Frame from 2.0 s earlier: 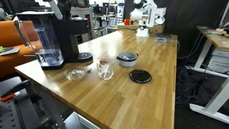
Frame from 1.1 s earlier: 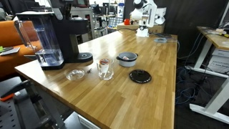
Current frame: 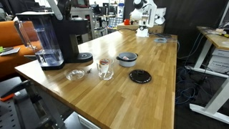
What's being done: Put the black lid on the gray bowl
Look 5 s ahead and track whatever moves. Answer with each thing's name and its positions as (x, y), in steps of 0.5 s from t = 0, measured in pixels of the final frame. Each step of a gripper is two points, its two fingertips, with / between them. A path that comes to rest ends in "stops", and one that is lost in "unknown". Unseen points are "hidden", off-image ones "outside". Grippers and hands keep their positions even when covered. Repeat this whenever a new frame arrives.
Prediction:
gripper: outside (118, 5)/(102, 9) (118, 4)/(102, 8) outside/(114, 2) (146, 11)/(126, 13) (147, 10)/(127, 12) (143, 12)/(126, 11) (149, 33)/(133, 30) (146, 41)/(132, 36) (150, 37)/(134, 34) (166, 36)/(147, 32)

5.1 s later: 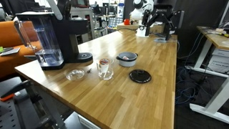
gripper: (166, 40)/(147, 36) (159, 47)/(143, 42) (161, 57)/(144, 51) (152, 65)/(138, 58) (152, 65)/(139, 58) (151, 67)/(138, 60) (149, 70)/(137, 62) (150, 74)/(138, 65) (145, 74)/(134, 65) (142, 76)/(132, 67) (142, 76)/(132, 67)

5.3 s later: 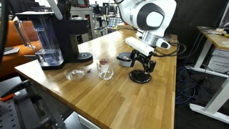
black lid: (140, 76) (138, 75) (138, 75) (138, 74) (140, 68) (139, 62) (133, 59) (127, 56) (126, 56) (127, 56) (127, 55)
gripper: (142, 76)/(132, 67) (140, 74)/(134, 69) (139, 73)/(135, 70) (139, 73)/(136, 70) (143, 69)/(139, 66) (141, 60)/(137, 57) (135, 55)/(132, 52) (126, 55)/(123, 53) (127, 54)/(123, 53) (128, 54)/(124, 52) (129, 52)/(125, 51)

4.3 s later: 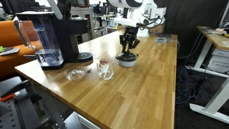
gripper: (127, 54)/(123, 52) (129, 52)/(125, 51) (128, 53)/(124, 51) (128, 52)/(124, 51) (129, 52)/(125, 51) (129, 52)/(125, 51) (129, 52)/(125, 51) (129, 53)/(124, 51) (133, 52)/(122, 48) (133, 52)/(122, 48) (135, 50)/(123, 46)

